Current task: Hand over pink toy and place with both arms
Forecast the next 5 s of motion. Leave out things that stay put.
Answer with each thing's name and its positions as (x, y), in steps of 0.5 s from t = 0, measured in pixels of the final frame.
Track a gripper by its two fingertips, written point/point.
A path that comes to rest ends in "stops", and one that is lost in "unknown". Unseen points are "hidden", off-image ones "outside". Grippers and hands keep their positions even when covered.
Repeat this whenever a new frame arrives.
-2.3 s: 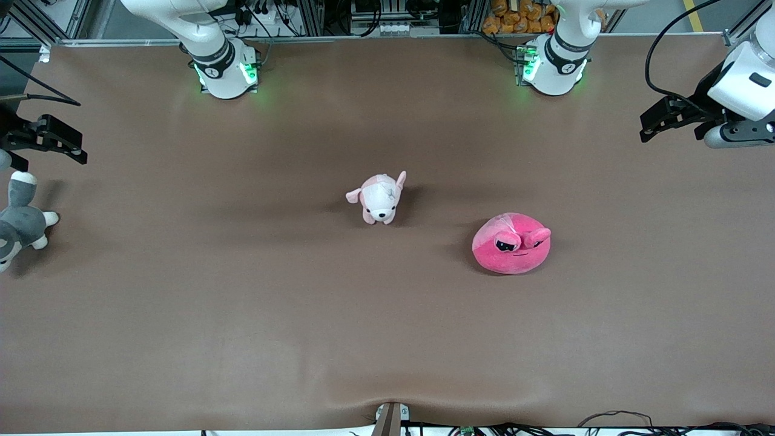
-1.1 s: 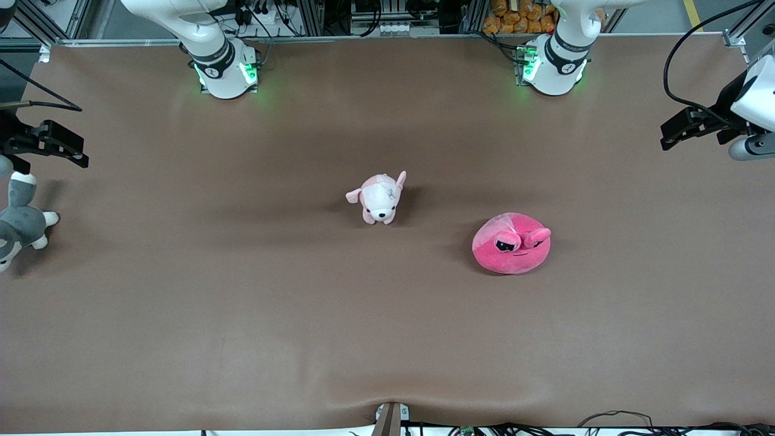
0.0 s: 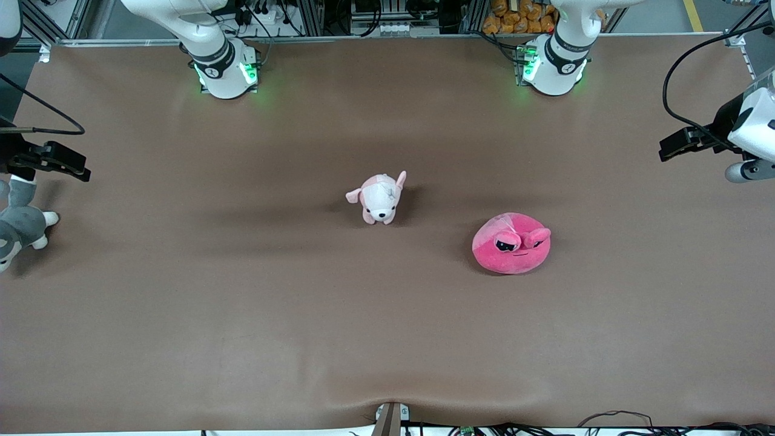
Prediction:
robot's left gripper: (666, 159)/(715, 150) (660, 163)/(708, 152) (659, 165)/(706, 152) (661, 169)/(708, 155) (660, 172)/(705, 154) (649, 178)/(690, 155) (635, 184)/(667, 154) (620, 200)/(642, 165) (598, 218)/(608, 178) (577, 237)/(575, 197) (571, 255)/(558, 217)
robot's right gripper: (35, 176)/(86, 176) (34, 177)/(85, 178) (31, 181)/(82, 182) (30, 181)/(81, 182) (29, 181)/(81, 182) (29, 181)/(80, 182) (29, 181)/(80, 182) (25, 182)/(75, 185) (22, 188)/(72, 192) stops

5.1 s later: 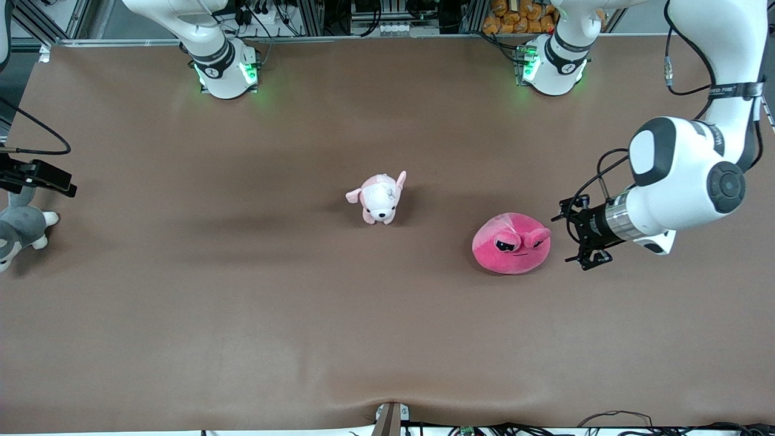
bright pink round plush toy: (511, 243) (511, 243) (511, 243) (511, 243) (511, 243) (511, 243) (511, 244) (521, 253) (527, 244) (480, 220) (426, 203)
robot's left gripper: (569, 255)/(556, 219) (560, 256)/(546, 221) (549, 250)/(535, 215) (545, 249)/(532, 215) (541, 245)/(531, 217) (537, 242)/(529, 221) (533, 236)/(530, 229) (536, 240)/(534, 236) (548, 230)/(546, 225) (508, 208)/(506, 202) (428, 174)/(426, 168)
robot's right gripper: (22, 189)/(72, 192) (34, 187)/(80, 193) (45, 186)/(88, 193) (44, 185)/(87, 193) (43, 185)/(86, 193) (44, 184)/(86, 194) (43, 184)/(85, 194) (43, 182)/(84, 194) (45, 179)/(85, 193) (81, 171)/(111, 195) (178, 151)/(190, 191)

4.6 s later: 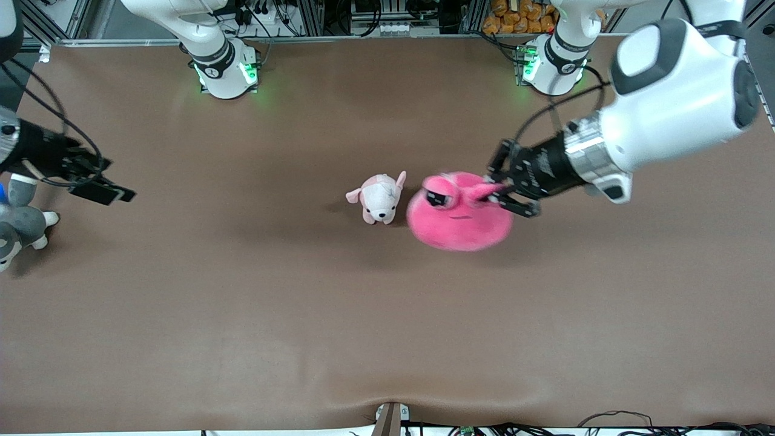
bright pink round plush toy: (460, 212) (412, 199) (364, 186) (322, 174) (324, 174) (326, 174) (333, 178) (323, 184) (252, 217) (171, 256) (163, 275)
robot's left gripper: (481, 195)/(479, 190) (404, 167)/(402, 161) (334, 147)/(331, 141) (323, 145)/(320, 139) (324, 147)/(321, 142) (322, 147)/(320, 141) (323, 149)/(321, 143) (324, 150)/(321, 143) (343, 167)/(327, 129) (426, 193)/(412, 148) (494, 211)/(497, 169)
robot's right gripper: (108, 167)/(130, 195) (208, 148)/(216, 190) (272, 150)/(264, 197) (288, 152)/(284, 189) (300, 137)/(300, 180) (295, 136)/(296, 180) (298, 151)/(298, 170) (293, 161)/(293, 167) (222, 194)/(221, 199) (145, 231)/(144, 236) (135, 253)/(135, 257)

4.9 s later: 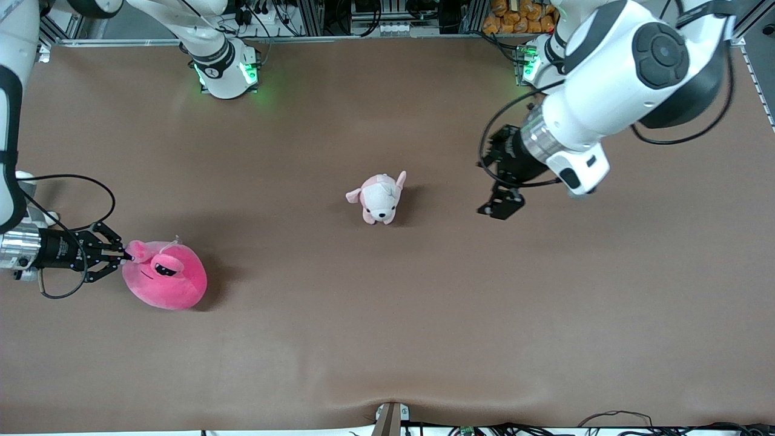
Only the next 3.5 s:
robot's left gripper: (485, 209)/(485, 166) (540, 219)/(561, 184) (590, 222)/(628, 199) (606, 211)/(650, 192) (643, 167)/(692, 152) (638, 124)/(687, 112) (634, 119)/(682, 109) (643, 127)/(694, 120)
robot's right gripper: (137, 253)/(136, 257) (130, 249)/(129, 260) (96, 234)/(97, 273) (95, 190)/(119, 219) (59, 169)/(111, 165) (67, 155)/(116, 150) (29, 164)/(80, 156) (23, 170)/(76, 162)

